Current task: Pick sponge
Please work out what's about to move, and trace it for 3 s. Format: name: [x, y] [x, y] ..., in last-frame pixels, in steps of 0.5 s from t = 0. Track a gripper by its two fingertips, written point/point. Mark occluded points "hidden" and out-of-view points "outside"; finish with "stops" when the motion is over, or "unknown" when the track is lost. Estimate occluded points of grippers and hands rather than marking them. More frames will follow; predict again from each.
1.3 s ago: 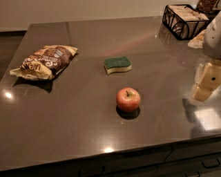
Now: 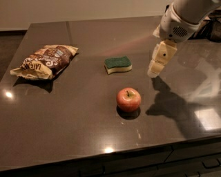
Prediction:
green and yellow sponge: [118, 65] [118, 65] [118, 65] [118, 65] [118, 65] [117, 62] [118, 56]
robot gripper: [151, 75]/[154, 34] [135, 72]/[140, 37] [124, 72]/[130, 41] [118, 74]/[125, 48] [116, 74]/[121, 55] [116, 68]/[118, 57] [116, 61]/[118, 50]

